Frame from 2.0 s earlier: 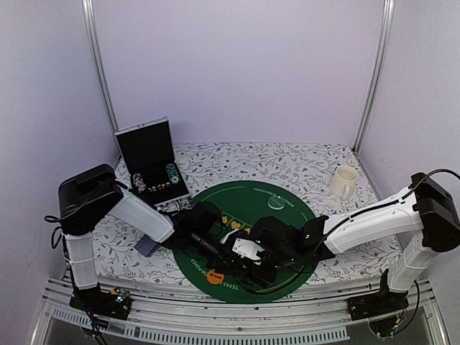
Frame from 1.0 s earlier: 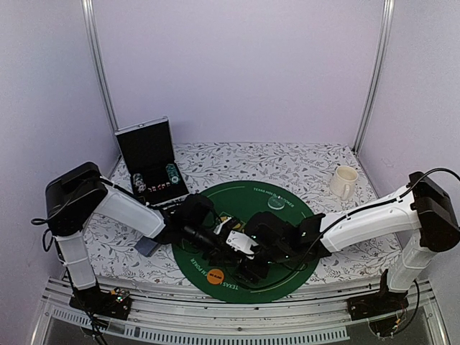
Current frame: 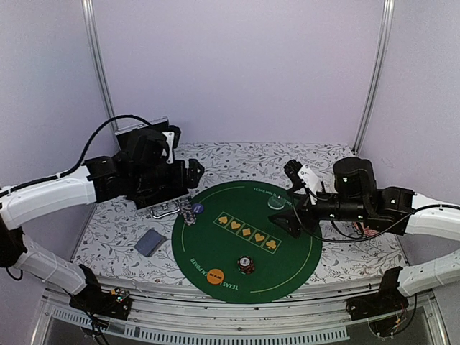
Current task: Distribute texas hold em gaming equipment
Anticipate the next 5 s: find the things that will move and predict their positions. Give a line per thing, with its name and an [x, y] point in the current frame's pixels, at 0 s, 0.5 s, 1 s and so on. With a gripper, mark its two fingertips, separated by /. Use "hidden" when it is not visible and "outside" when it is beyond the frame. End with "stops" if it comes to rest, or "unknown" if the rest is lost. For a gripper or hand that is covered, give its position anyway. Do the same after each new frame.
blue-backed card deck: [150, 243] [150, 243] [150, 243] [150, 243] [150, 244] [149, 241] [193, 227] [221, 222] [226, 224] [229, 225] [228, 220]
robot's left gripper: [174, 169]/[202, 170] [137, 216]/[165, 224] [135, 233]/[160, 246] [138, 244]/[163, 254] [141, 248]/[159, 255] [143, 245]/[154, 250] [187, 223]/[195, 233] [207, 228]/[212, 241] [213, 226]/[217, 238] [213, 223]/[217, 236] [212, 220]/[217, 234]
robot's right gripper: [269, 218]/[286, 194] [271, 226]/[286, 199] [269, 230]/[280, 198] [271, 229]/[281, 196] [271, 226]/[282, 192] [269, 207]/[283, 180] [267, 182]/[280, 178] [249, 196]/[258, 199] [237, 210]/[241, 214] [231, 217]/[232, 221] [230, 219]/[230, 220]

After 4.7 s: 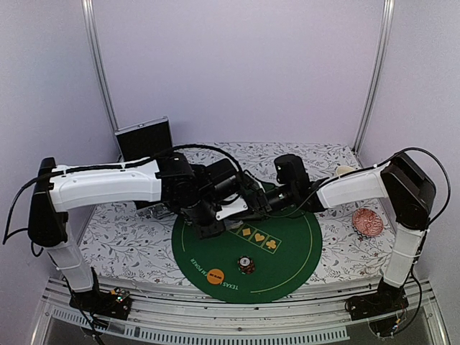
blue-backed card deck: [229, 224] [227, 218] [226, 214] [227, 212] [227, 211] [227, 211] [226, 211] [226, 213] [226, 210] stops
blue-backed playing card: hidden hidden [227, 211] [229, 209] [229, 208] [229, 208] [229, 208] [228, 212] [229, 207] [231, 206] [234, 205]
robot's left gripper: [213, 222]/[217, 234] [210, 211]/[219, 240] [205, 195]/[218, 229] [214, 192]/[227, 228] [220, 195]/[230, 224] [223, 199]/[231, 223] [223, 202]/[230, 221] [223, 205]/[229, 223] [221, 204]/[227, 220] stops
robot's right gripper: [230, 218]/[231, 221] [231, 217]/[231, 218] [237, 207]/[237, 207] [239, 206]/[238, 207] [239, 205]/[238, 205] [238, 204]/[238, 204] [239, 203]/[237, 206] [233, 206]/[232, 211] [238, 202]/[241, 205] [241, 200]/[243, 200] [245, 200]/[245, 200]

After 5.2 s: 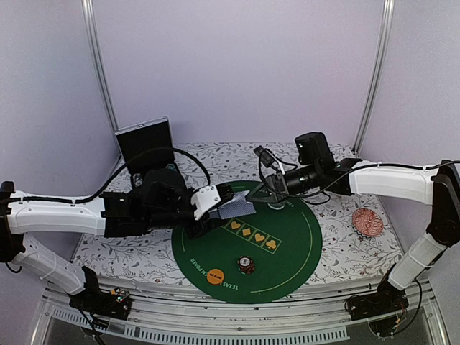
blue-backed card deck: [226, 209] [225, 207] [220, 203] [214, 196] [204, 188] [196, 181] [196, 179] [199, 174] [196, 178] [197, 182] [198, 185]
blue-backed playing card: [236, 205] [245, 194] [264, 194] [260, 218] [224, 236] [197, 253] [200, 258] stops
robot's left gripper: [220, 204]/[226, 220] [219, 203]/[226, 219] [212, 201]/[220, 216] [204, 193]/[213, 206] [192, 184]/[203, 195] [186, 182]/[198, 193] [185, 183]/[197, 194] [190, 177]/[201, 188] [190, 180]/[200, 193] [193, 184]/[202, 197] [193, 186]/[202, 199]
robot's right gripper: [248, 198]/[248, 198] [256, 186]/[256, 186] [280, 190]/[280, 189] [268, 199]/[268, 199] [232, 215]/[232, 215] [204, 243]/[206, 244] [214, 222]/[224, 224] [229, 166]/[244, 163] [200, 169]/[211, 165] [199, 179]/[207, 175] [206, 178]/[211, 175]

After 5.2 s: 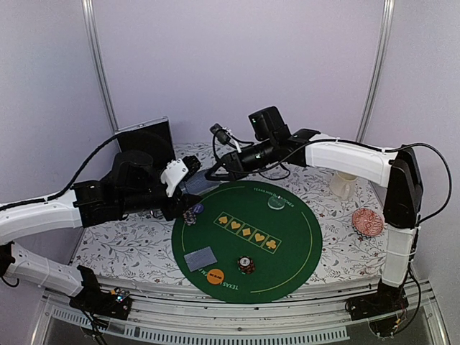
blue-backed playing card: [200, 181] [206, 175] [215, 166] [217, 178] [218, 189] [218, 198] [218, 202] stops
robot's right gripper: [208, 176]/[211, 175] [213, 174]/[214, 174] [230, 145]/[230, 145] [232, 168]/[232, 169] [216, 179]/[226, 192] [228, 144]/[247, 152] [266, 109]/[290, 95] [225, 143]/[238, 133] [207, 179]/[217, 174] [211, 182]/[220, 179] [217, 179]/[219, 178]

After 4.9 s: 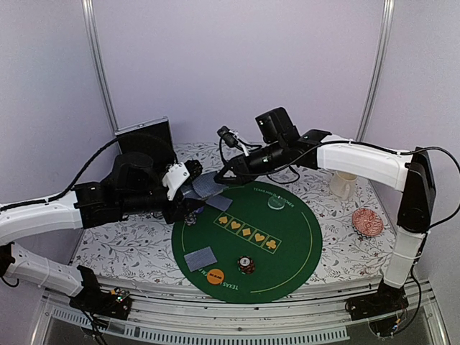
blue-backed card deck: [202, 188] [202, 188] [202, 188] [202, 188] [202, 188] [201, 187] [199, 183] stops
blue-backed playing card: [210, 184] [209, 182] [210, 183] [212, 187] [213, 188] [214, 191] [216, 201] [218, 210] [205, 237] [197, 254] [197, 256]
robot's left gripper: [196, 189]/[204, 203] [197, 189]/[204, 204] [197, 189]/[204, 203] [197, 189]/[204, 203] [197, 189]/[204, 203] [197, 189]/[205, 203] [196, 189]/[204, 203] [192, 180]/[201, 194] stops
robot's right gripper: [216, 180]/[219, 178] [222, 172]/[222, 172] [223, 171]/[223, 171] [226, 172]/[227, 171] [222, 175]/[228, 175] [222, 182]/[223, 182] [236, 161]/[237, 161] [247, 175]/[247, 175] [205, 239]/[205, 239] [203, 235]/[210, 238] [231, 172]/[245, 175]

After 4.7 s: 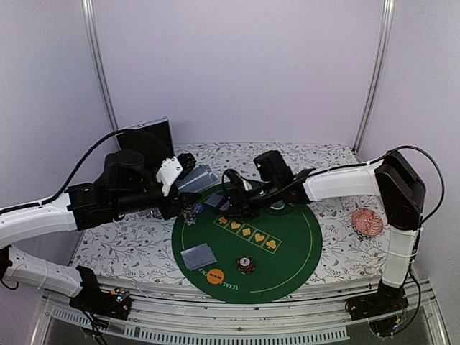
blue-backed playing card: hidden hidden [199, 184] [202, 184] [208, 181] [221, 160] [230, 145] [226, 168] [220, 190] [218, 197] [218, 198]
robot's right gripper: [215, 211]/[226, 216] [216, 168]/[227, 166] [200, 184]/[213, 178] [208, 180]/[218, 175] [216, 175]/[217, 174] [226, 164]/[226, 164] [251, 133]/[251, 133] [235, 176]/[235, 177] [226, 188]/[226, 189] [226, 187]/[233, 197] [227, 152]/[243, 157]

